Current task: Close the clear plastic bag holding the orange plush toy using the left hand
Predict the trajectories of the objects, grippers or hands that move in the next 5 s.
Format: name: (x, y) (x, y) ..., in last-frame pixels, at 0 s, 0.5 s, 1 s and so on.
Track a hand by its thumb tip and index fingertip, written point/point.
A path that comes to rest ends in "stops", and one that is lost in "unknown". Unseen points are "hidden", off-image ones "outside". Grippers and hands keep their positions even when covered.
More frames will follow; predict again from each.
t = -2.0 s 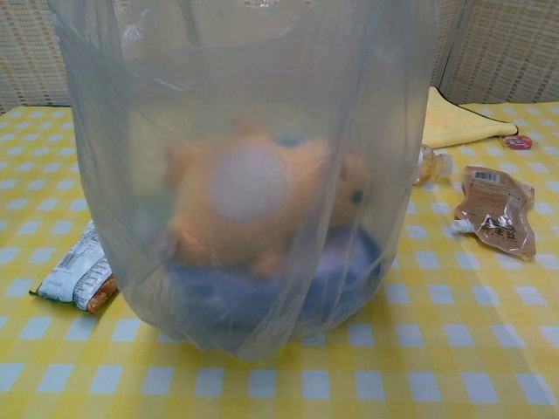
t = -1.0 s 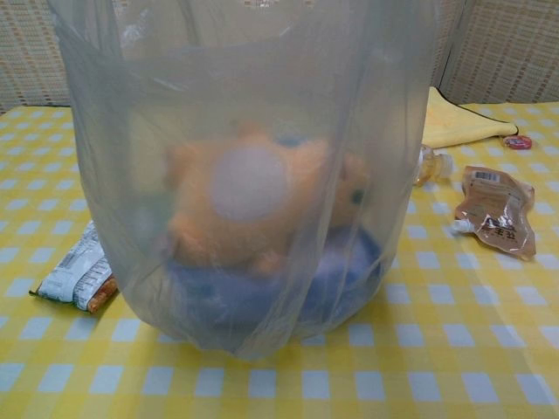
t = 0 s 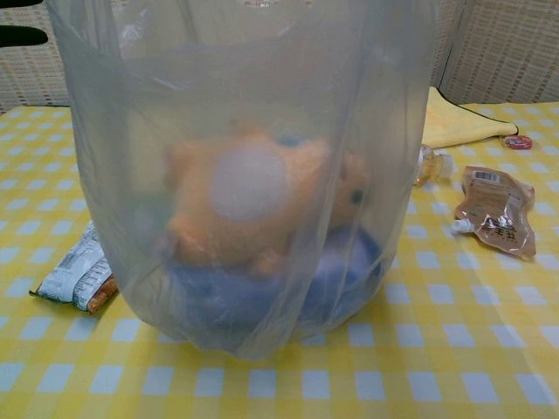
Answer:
clear plastic bag: (246, 161) (245, 161) (245, 162) (251, 174) (259, 180) (261, 184) (259, 191) (268, 192) (280, 186) (283, 182) (280, 180)
black five-fingered robot left hand: (0, 0)/(52, 0) (22, 0)/(109, 0) (57, 0)/(150, 0) (122, 0)/(229, 0) (170, 0)/(280, 0) (198, 0)/(309, 0) (212, 0)/(328, 0) (241, 0)/(361, 0) (273, 0)/(389, 0) (295, 0)/(407, 0) (304, 0)/(413, 0)

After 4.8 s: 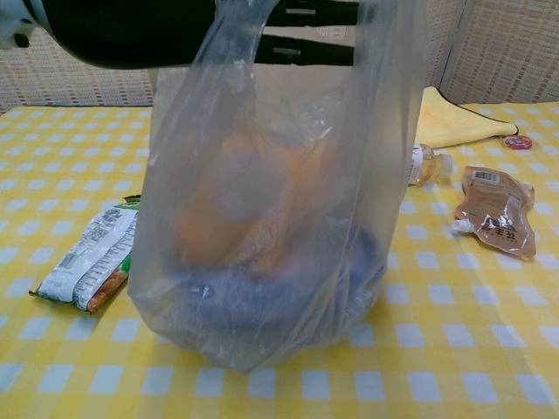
clear plastic bag: (276, 181) (285, 179) (306, 182) (323, 190) (329, 193) (332, 184) (340, 172) (330, 167) (313, 169) (305, 172) (291, 171)
orange plush toy: (263, 200) (263, 200) (263, 202) (263, 204) (263, 205) (264, 205) (270, 206) (276, 210) (276, 212) stops
blue soft package: (279, 281) (279, 281) (278, 282) (277, 283) (276, 284) (277, 284) (287, 284) (296, 287) stops
black five-fingered robot left hand: (293, 0)/(402, 0) (322, 0)/(431, 0) (368, 0)/(486, 0) (407, 0)/(537, 0) (419, 0)/(544, 0) (423, 0)/(544, 0) (441, 0)/(556, 0) outside outside outside outside

